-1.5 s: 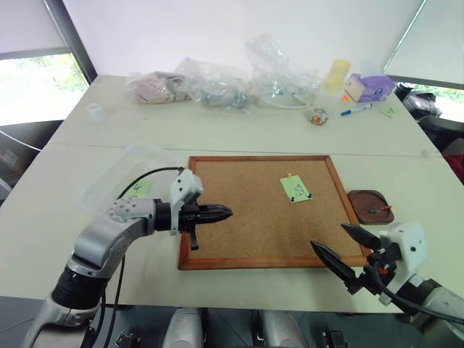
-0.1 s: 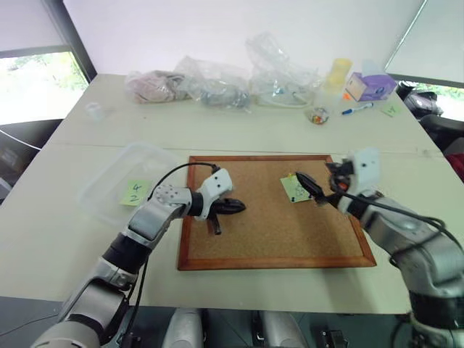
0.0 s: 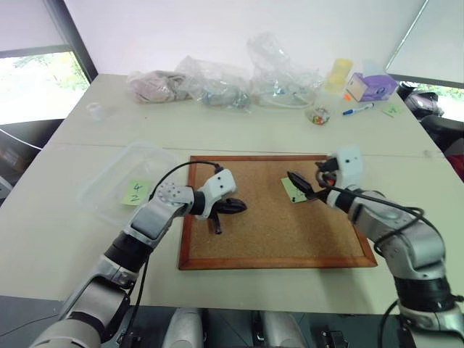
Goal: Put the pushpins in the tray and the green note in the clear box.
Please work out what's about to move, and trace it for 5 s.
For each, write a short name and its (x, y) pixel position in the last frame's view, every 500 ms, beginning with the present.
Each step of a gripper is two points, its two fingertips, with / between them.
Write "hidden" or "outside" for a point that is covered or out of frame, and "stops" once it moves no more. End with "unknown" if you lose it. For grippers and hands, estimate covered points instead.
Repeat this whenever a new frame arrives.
yellow pushpin: (289, 175) hidden hidden hidden hidden hidden hidden hidden (358, 199) stops
right gripper: (287, 171)/(316, 163) (291, 164)/(310, 159) (295, 157)/(304, 154) (313, 157)/(316, 155) (370, 197)/(373, 196) (362, 198)/(366, 197) (343, 196)/(355, 195) (323, 195)/(332, 193) (304, 193)/(308, 192) (320, 197)/(322, 195) (352, 204)/(355, 202)

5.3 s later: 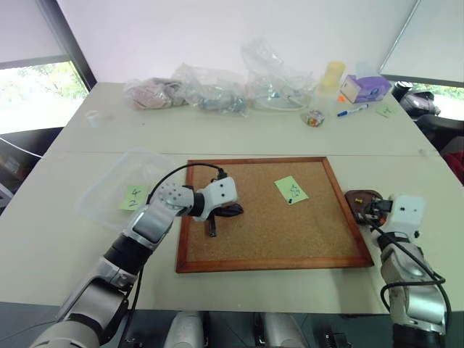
yellow pushpin: (360, 202) hidden hidden (362, 202) (362, 202) (366, 203) (370, 204) (370, 204) (370, 204) hidden (365, 202)
green note with a star: (291, 190) (293, 191) (293, 191) (293, 191) (293, 190) (290, 186) (285, 185) (289, 181) (293, 179) (291, 183) (287, 178)
left gripper: (244, 211)/(242, 209) (245, 212)/(244, 210) (245, 212)/(244, 210) (246, 212)/(244, 210) (245, 212)/(244, 210) (252, 210)/(248, 203) (270, 190)/(256, 175) (285, 185)/(276, 177) (297, 180)/(293, 178) (293, 182)/(290, 182) (289, 177)/(285, 177)
right gripper: (363, 207)/(366, 205) (359, 199)/(379, 199) (310, 200)/(334, 195) (272, 202)/(297, 194) (283, 200)/(293, 196) (292, 189)/(295, 188) (298, 174)/(301, 173) (301, 166)/(304, 164) (304, 159)/(306, 158) (312, 153)/(316, 152) (347, 183)/(350, 181)

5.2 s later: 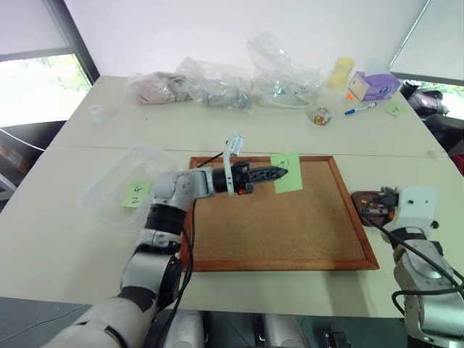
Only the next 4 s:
green note with a star: (286, 173) (289, 182) (289, 181) (289, 181) (289, 180) (289, 179) (254, 157) (154, 142) (140, 192)
left gripper: (288, 171)/(284, 171) (291, 181)/(288, 181) (291, 180)/(288, 180) (291, 179)/(288, 179) (291, 178)/(288, 178) (291, 178)/(288, 178) (256, 156)/(252, 156) (158, 141)/(155, 139) (144, 185)/(142, 183)
right gripper: (366, 205)/(369, 203) (362, 208)/(365, 206) (361, 198)/(365, 196) (360, 196)/(363, 194) (362, 191)/(365, 189) (358, 203)/(374, 198) (347, 179)/(383, 177) (238, 209)/(262, 179) (222, 219)/(244, 189)

